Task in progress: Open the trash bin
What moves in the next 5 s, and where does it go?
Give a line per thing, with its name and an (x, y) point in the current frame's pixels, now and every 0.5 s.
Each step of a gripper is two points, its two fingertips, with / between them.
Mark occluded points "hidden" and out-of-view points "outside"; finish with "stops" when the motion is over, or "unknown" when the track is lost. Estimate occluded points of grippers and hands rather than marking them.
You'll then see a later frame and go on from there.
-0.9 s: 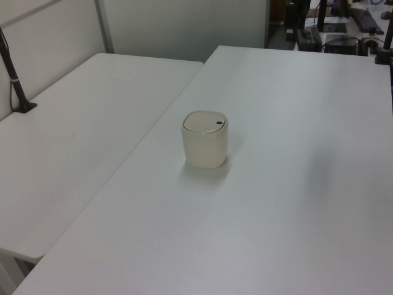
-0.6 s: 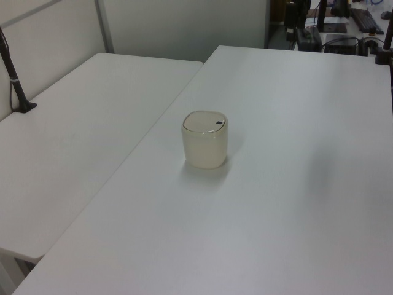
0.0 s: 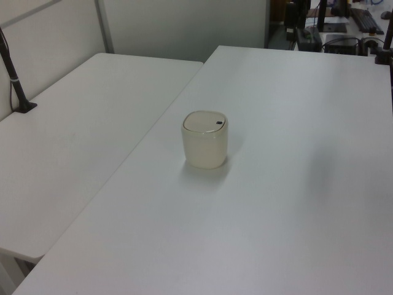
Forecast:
gripper: (300, 29)/(290, 40) (299, 29)/(291, 41) (308, 31)/(307, 42) (314, 34)/(319, 44) (282, 36)/(281, 43) (250, 54)/(250, 54) (233, 74)/(233, 74) (219, 97)/(219, 97) (210, 113)/(210, 113) (211, 121)/(211, 121) (212, 122)/(212, 122)

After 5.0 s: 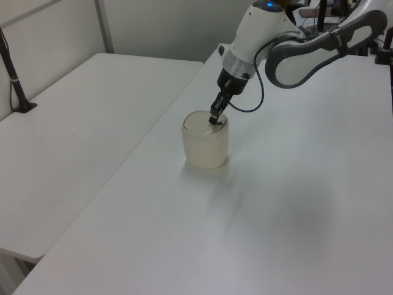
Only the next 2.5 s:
cream trash bin lid: (204, 122) (191, 106) stops
gripper: (212, 122)/(212, 122) (216, 86)/(216, 86) (266, 48)/(266, 48) (299, 39)/(299, 39) (301, 41)/(297, 44) (305, 32)/(294, 42)

